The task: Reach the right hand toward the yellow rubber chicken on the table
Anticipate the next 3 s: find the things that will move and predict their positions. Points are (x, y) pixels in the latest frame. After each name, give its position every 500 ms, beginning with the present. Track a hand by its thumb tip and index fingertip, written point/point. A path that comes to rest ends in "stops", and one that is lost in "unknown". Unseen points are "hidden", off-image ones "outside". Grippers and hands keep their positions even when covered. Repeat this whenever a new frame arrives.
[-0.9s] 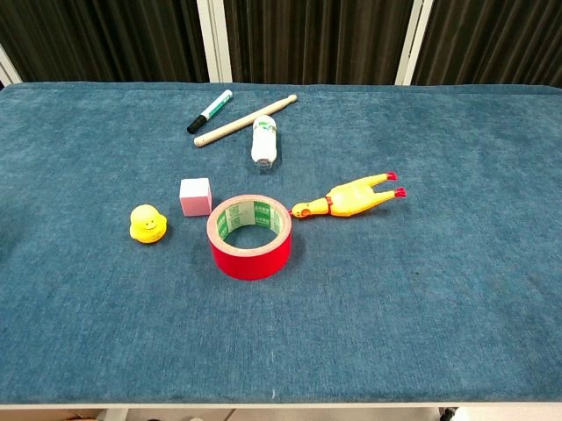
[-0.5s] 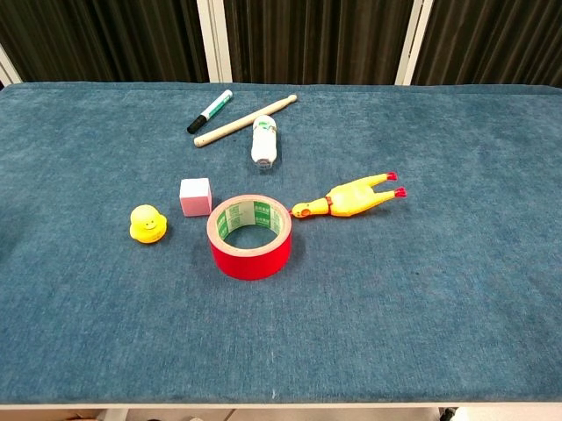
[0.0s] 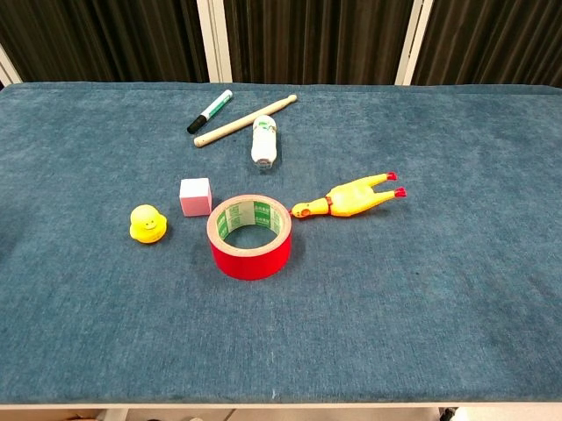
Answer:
yellow rubber chicken: (350, 197) (350, 197) (350, 197) (350, 197) (351, 197) (353, 179) (356, 151)
right robot hand: outside (499, 208)/(443, 111) (432, 216)/(384, 137) (380, 224)/(342, 164) (359, 223)/(334, 182) (355, 197)/(337, 167) (354, 169)/(341, 139)

